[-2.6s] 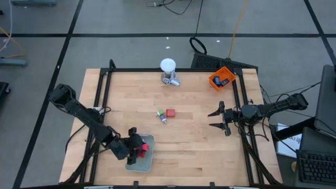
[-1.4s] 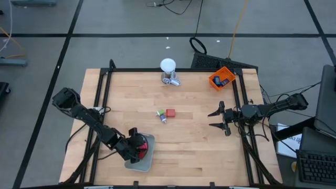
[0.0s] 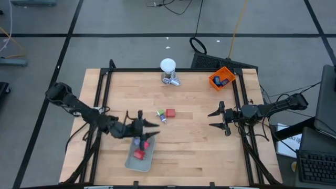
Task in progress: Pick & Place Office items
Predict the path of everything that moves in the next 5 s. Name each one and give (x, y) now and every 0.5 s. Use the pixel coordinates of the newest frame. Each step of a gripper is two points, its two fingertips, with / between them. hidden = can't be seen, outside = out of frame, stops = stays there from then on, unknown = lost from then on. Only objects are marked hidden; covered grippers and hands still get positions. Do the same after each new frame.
red charger: (170, 113) (170, 113) (170, 113) (170, 113) (170, 113) (170, 114) (172, 115) (174, 115) (171, 113) (165, 112) (155, 112)
robot's left gripper: (159, 127)/(160, 132) (164, 103)/(167, 109) (163, 104)/(168, 113) (169, 108)/(172, 117) (171, 110)/(173, 119) (171, 111)/(172, 120) (170, 114)/(171, 120) (171, 114)/(172, 120) (173, 109)/(174, 116) (168, 107)/(170, 115) (155, 108)/(157, 115)

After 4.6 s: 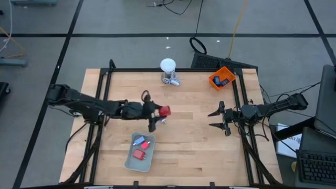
red charger: (164, 111) (151, 112) (147, 122) (144, 130) (140, 138) (137, 145) (137, 153) (140, 161) (139, 161) (139, 161) (141, 163)
robot's left gripper: (165, 108)/(167, 116) (153, 109)/(155, 116) (149, 119)/(150, 127) (146, 131)/(145, 139) (143, 138)/(140, 147) (139, 142)/(137, 150) (142, 151)/(139, 160) (142, 159)/(139, 167) (141, 158)/(139, 167) (141, 159)/(139, 167) (143, 158)/(141, 167)

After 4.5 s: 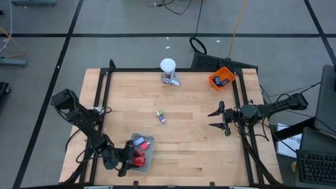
robot's left gripper: (141, 159)/(139, 167) (143, 158)/(141, 167) (145, 156)/(144, 165) (152, 152)/(151, 161) (160, 132)/(161, 139) (161, 116)/(164, 122) (159, 107)/(164, 114) (160, 108)/(164, 115) (157, 108)/(161, 113) stops

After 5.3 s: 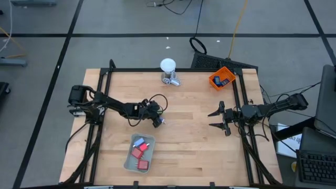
green charger: (160, 113) (160, 112) (159, 110) (153, 108) (148, 119) (144, 136) (144, 141) (146, 142) stops
robot's left gripper: (158, 110)/(160, 113) (160, 110)/(162, 113) (160, 109)/(162, 112) (156, 104)/(157, 108) (150, 113)/(151, 118) (146, 133)/(145, 139) (146, 147)/(145, 152) (150, 147)/(149, 152) (149, 143)/(149, 148) (149, 140)/(149, 144) (150, 139)/(150, 144)

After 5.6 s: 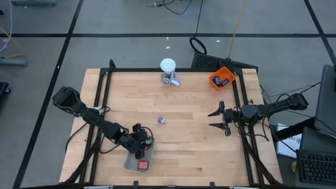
robot's left gripper: (150, 140)/(151, 144) (150, 139)/(151, 144) (150, 138)/(151, 146) (151, 140)/(152, 147) (159, 135)/(159, 141) (164, 119)/(164, 129) (163, 112)/(164, 122) (162, 113)/(164, 123) (161, 118)/(163, 128) (162, 118)/(163, 128) (162, 117)/(163, 125)

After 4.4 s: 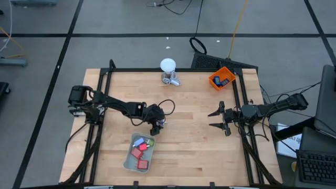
robot's left gripper: (162, 118)/(163, 128) (162, 118)/(163, 125) (161, 119)/(162, 125) (161, 120)/(162, 124) (161, 120)/(162, 124) (161, 120)/(162, 125) (161, 120)/(162, 125) (161, 119)/(162, 124) (160, 117)/(161, 122) (160, 116)/(160, 121) (156, 118)/(156, 123)

